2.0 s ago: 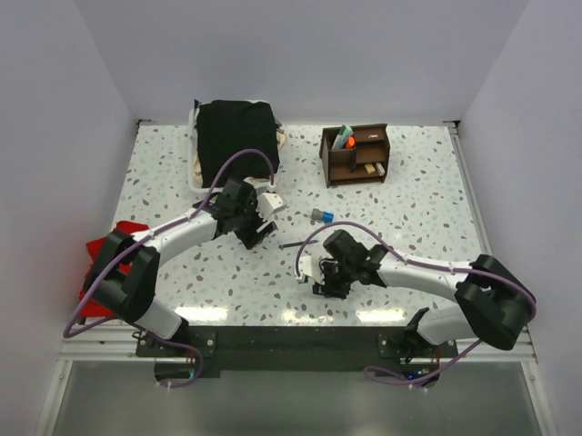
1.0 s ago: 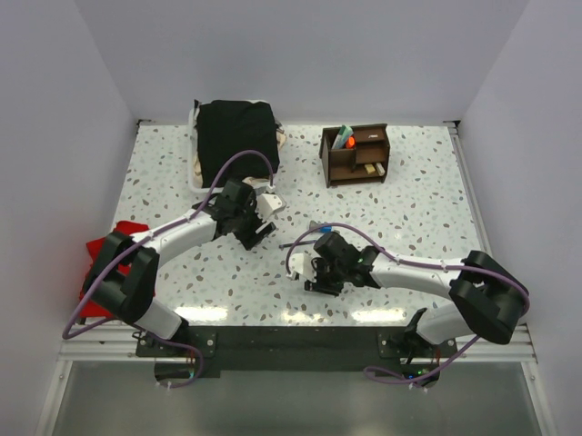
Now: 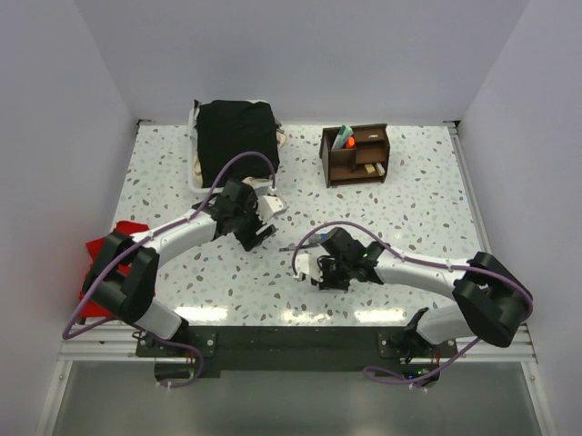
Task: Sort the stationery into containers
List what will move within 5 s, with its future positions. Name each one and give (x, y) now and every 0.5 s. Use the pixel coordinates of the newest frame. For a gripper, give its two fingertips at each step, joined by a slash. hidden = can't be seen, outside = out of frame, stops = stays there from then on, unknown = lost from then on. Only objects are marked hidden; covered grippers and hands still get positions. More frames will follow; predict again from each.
thin dark pen: (298, 247) (298, 247) (299, 247) (299, 247) (299, 246) (300, 245) (296, 259) (292, 273) (290, 278) stops
blue and grey cylinder: (319, 239) (319, 239) (319, 239) (319, 239) (319, 239) (320, 236) (321, 229) (322, 224) (323, 222) (322, 224) (321, 229)
left gripper: (275, 228)/(263, 210) (281, 232)/(273, 219) (291, 237)/(284, 225) (299, 238)/(292, 227) (299, 238)/(295, 229) (297, 243)/(294, 235) (289, 260)/(289, 253) (283, 274)/(285, 268) (282, 279)/(284, 274) stops
right gripper: (313, 285)/(316, 271) (337, 260)/(342, 247) (348, 249)/(354, 235) (350, 244)/(356, 231) (352, 243)/(358, 229) (352, 242)/(358, 228) (350, 245)/(356, 231) (343, 258)/(346, 243) (332, 275)/(331, 261) (324, 277)/(323, 264) (322, 277)/(321, 264)

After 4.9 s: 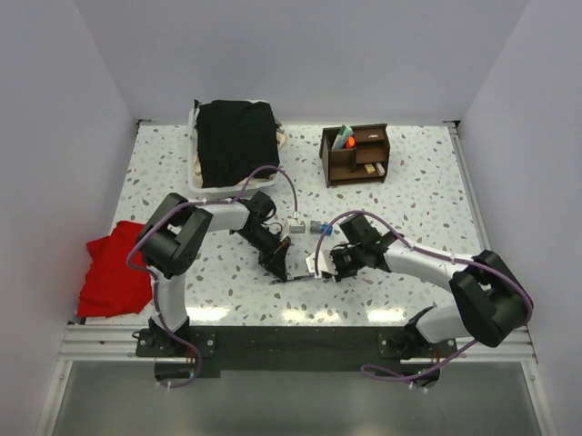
blue and grey cylinder: (321, 228) (320, 232) (320, 236) (319, 241) hidden hidden hidden hidden hidden hidden hidden
left gripper: (285, 282)/(286, 276) (286, 281)/(288, 275) (288, 280)/(290, 274) (290, 278)/(292, 273) (292, 277)/(294, 272) (292, 276)/(294, 272) (290, 271)/(293, 265) (287, 273)/(291, 266) (286, 285)/(289, 278) (286, 287)/(289, 280) (285, 290)/(289, 283)
right gripper: (322, 277)/(321, 264) (321, 275)/(320, 263) (320, 273)/(320, 261) (319, 273)/(319, 260) (316, 269)/(315, 258) (310, 273)/(310, 261) (307, 274)/(307, 262) stops

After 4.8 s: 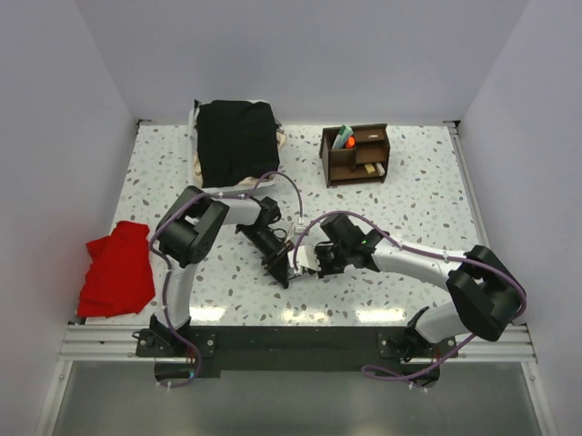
thin dark pen: (292, 278) (293, 280) (294, 281) hidden hidden hidden (295, 261) (300, 228) (313, 184) (319, 158) (319, 158)
blue and grey cylinder: hidden hidden hidden hidden hidden hidden hidden (322, 262) (323, 267) (324, 275) (330, 284)
left gripper: (286, 289)/(289, 282) (285, 291)/(289, 284) (284, 293)/(288, 286) (283, 293)/(287, 287) (282, 294)/(286, 288) (283, 293)/(287, 287) (285, 276)/(287, 269) (289, 245)/(291, 236) (304, 206)/(304, 196) (315, 186)/(312, 177) (317, 185)/(314, 177)
right gripper: (307, 274)/(307, 263) (308, 281)/(306, 269) (308, 284)/(305, 272) (305, 284)/(302, 272) (301, 283)/(298, 271) (303, 277)/(300, 265) (329, 251)/(319, 233) (349, 213)/(332, 195) (339, 177)/(327, 167) (332, 159)/(325, 150) (327, 153)/(321, 146)

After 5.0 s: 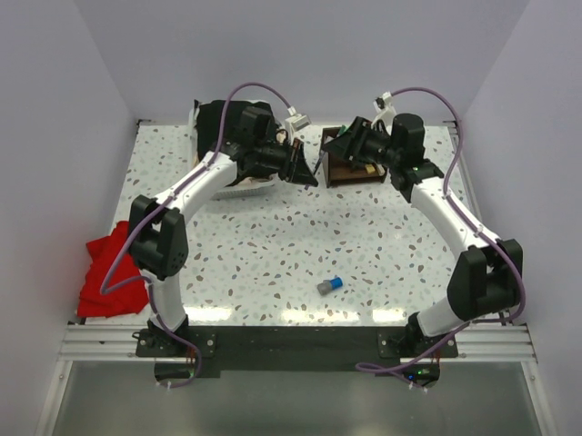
thin dark pen: (319, 158) (319, 160) (321, 155) (328, 140) (333, 129) (334, 129) (332, 135) stops
blue and grey cylinder: (330, 285) (338, 298) (347, 310) (354, 315) stops
left gripper: (317, 185)/(314, 177) (315, 187)/(310, 174) (303, 191)/(301, 168) (286, 199)/(291, 166) (283, 203)/(290, 169) (283, 202)/(290, 168) (274, 198)/(287, 167) (288, 214)/(304, 185) (313, 236)/(332, 208) (326, 258)/(352, 231) (344, 293)/(373, 268)
right gripper: (326, 153)/(321, 145) (322, 149)/(318, 143) (322, 142)/(318, 136) (328, 129)/(323, 123) (334, 118)/(327, 110) (339, 118)/(329, 107) (348, 136)/(335, 117) (374, 175)/(367, 143) (421, 188)/(430, 148) (450, 179)/(474, 139) (453, 176)/(485, 138)

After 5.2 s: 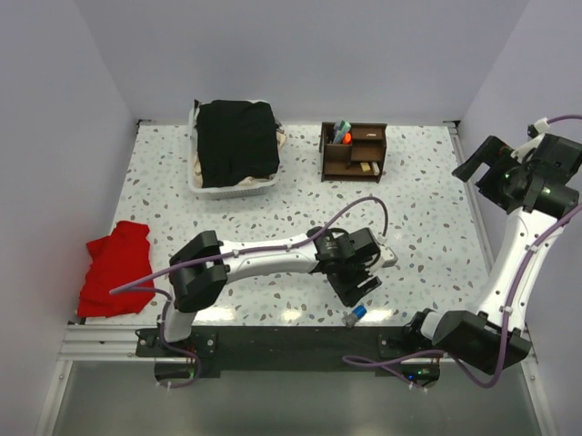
blue and grey cylinder: (355, 315) (355, 315) (355, 314) (351, 302) (331, 219) (334, 209) (344, 225) (352, 232) (361, 239) stops
left gripper: (351, 305)/(380, 282) (356, 314)/(383, 290) (360, 315)/(388, 292) (359, 309)/(384, 284) (330, 232)/(341, 211) (331, 224)/(333, 204) (343, 237)/(336, 220) (353, 248)/(338, 227) (356, 263)/(334, 232) (333, 235)/(311, 211) (322, 207)/(302, 186)
right gripper: (454, 174)/(489, 138) (454, 174)/(490, 140) (455, 173)/(491, 139) (453, 173)/(490, 139) (437, 165)/(475, 136) (438, 162)/(475, 131) (437, 168)/(470, 136) (433, 180)/(461, 148) (431, 183)/(459, 150) (414, 210)/(426, 174) (419, 269)/(395, 248)

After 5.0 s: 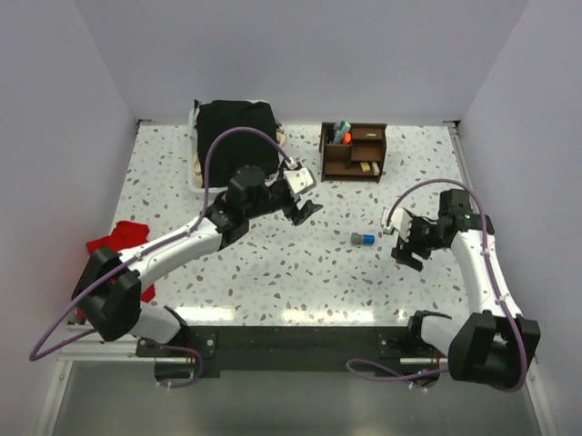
left gripper: (322, 206)/(302, 185) (325, 212)/(312, 189) (323, 214)/(312, 191) (321, 216)/(313, 192) (321, 217)/(313, 193) (321, 218)/(314, 195) (321, 220)/(315, 197) (322, 222)/(316, 200) (323, 225)/(317, 203) (318, 231)/(311, 210) (315, 233)/(308, 212)
right gripper: (419, 270)/(395, 249) (403, 253)/(382, 236) (392, 252)/(379, 234) (382, 251)/(375, 232) (375, 250)/(373, 232) (374, 247)/(372, 233) (374, 243)/(372, 230) (375, 236)/(373, 224) (377, 230)/(374, 218) stops

